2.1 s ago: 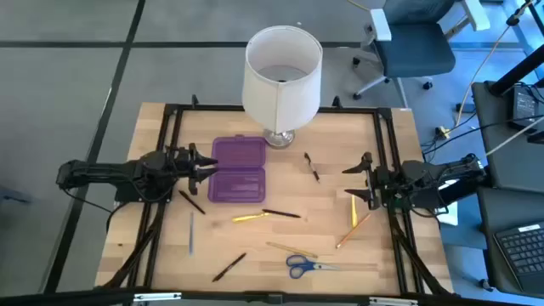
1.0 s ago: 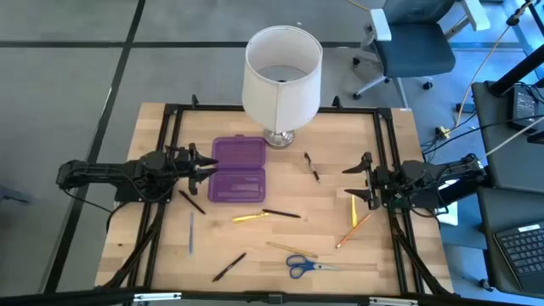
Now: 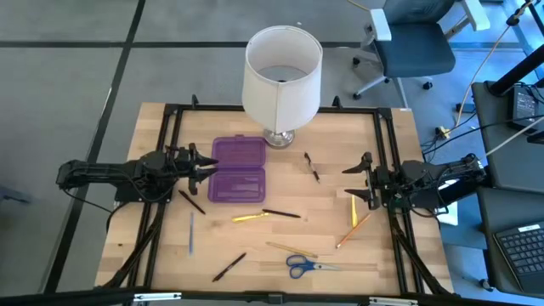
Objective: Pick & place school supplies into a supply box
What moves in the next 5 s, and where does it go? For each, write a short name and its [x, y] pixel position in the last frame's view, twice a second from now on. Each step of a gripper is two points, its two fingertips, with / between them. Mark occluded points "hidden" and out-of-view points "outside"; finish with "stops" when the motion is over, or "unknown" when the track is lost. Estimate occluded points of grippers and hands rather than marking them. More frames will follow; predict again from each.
robot's left gripper: [219, 162]/[219, 169] [219, 162]/[219, 169] [219, 162]/[219, 169] [219, 162]/[219, 169] [219, 162]/[219, 169] [219, 163]/[219, 169] [216, 162]/[215, 170] [217, 174]/[216, 182] [218, 192]/[215, 199] [202, 181]/[201, 189] [185, 180]/[183, 188]

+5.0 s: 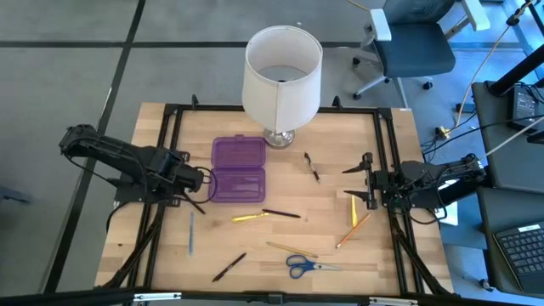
black pen: [192, 202] [192, 202] [192, 202] [192, 202] [191, 202] [189, 201] [193, 202] hidden [231, 186] stops
robot's left gripper: [185, 180]/[183, 188] [184, 186]/[182, 193] [192, 194]/[189, 200] [194, 198]/[191, 204] [193, 201]/[191, 203] [187, 200]/[187, 201] [191, 201]/[191, 201] [220, 193]/[220, 194] [228, 188]/[228, 189] [227, 184]/[227, 187] [220, 181]/[220, 186]

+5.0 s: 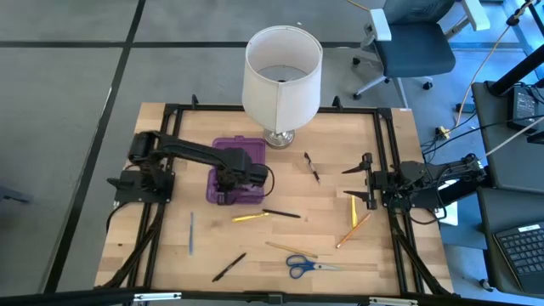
robot's left gripper: [220, 181]/[220, 186] [223, 189]/[226, 193] [221, 205]/[227, 209] [212, 222]/[221, 226] [192, 221]/[201, 223] [192, 214]/[200, 216] [191, 219]/[197, 220] [191, 221]/[195, 222] [196, 220]/[196, 221] [216, 216]/[216, 217] [246, 198]/[246, 198]

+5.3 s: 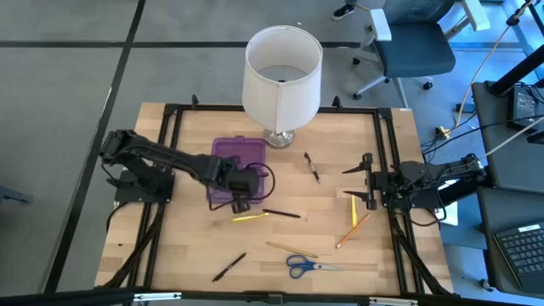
light blue pen: hidden [230, 187] [233, 192] [235, 195] stops
robot's left gripper: [247, 186]/[247, 187] [247, 182]/[247, 182] [247, 190]/[247, 191] [247, 191]/[246, 192] [250, 188]/[250, 192] [263, 197]/[264, 201] [260, 221]/[261, 227] [259, 226]/[260, 237] [251, 222]/[253, 231] [243, 215]/[246, 223] [237, 218]/[239, 225]

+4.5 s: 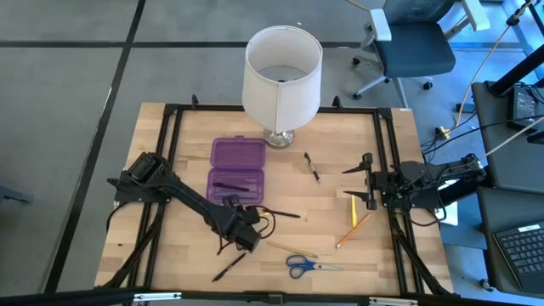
yellow pen: [251, 217] [249, 214] [250, 216] [250, 218] [244, 202] [239, 190] [240, 189] [241, 190] hidden hidden [241, 191]
robot's left gripper: [243, 215]/[246, 223] [237, 218]/[239, 225] [239, 223]/[240, 227] [240, 226]/[240, 229] [229, 202]/[230, 205] [224, 186]/[224, 188] [226, 186]/[226, 189] [225, 185]/[226, 190] [248, 186]/[248, 192] [282, 197]/[280, 205] [285, 203]/[283, 210]

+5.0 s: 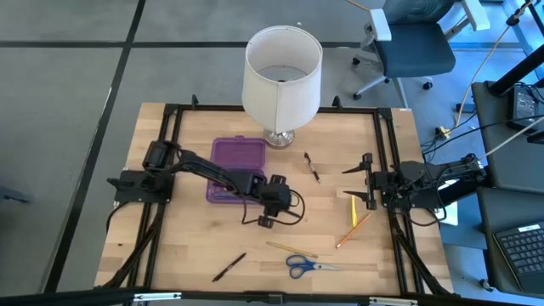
black pen: [283, 209] [283, 209] [284, 210] [287, 210] [278, 200] [252, 187] [235, 183] [234, 183] [233, 186] stops
robot's left gripper: [285, 203]/[283, 210] [285, 206]/[283, 212] [284, 209]/[283, 212] [290, 211]/[290, 212] [278, 205]/[278, 206] [255, 188]/[255, 189] [244, 188]/[244, 189] [244, 186]/[244, 188] [241, 190]/[241, 192] [241, 187]/[241, 190] [245, 184]/[245, 189]
robot's right gripper: [343, 191]/[342, 174] [343, 191]/[342, 174] [343, 191]/[342, 174] [343, 191]/[342, 174] [343, 191]/[342, 174] [343, 191]/[342, 174] [343, 191]/[342, 174] [343, 191]/[342, 174] [344, 190]/[342, 174] [344, 190]/[342, 173] [346, 177]/[346, 161]

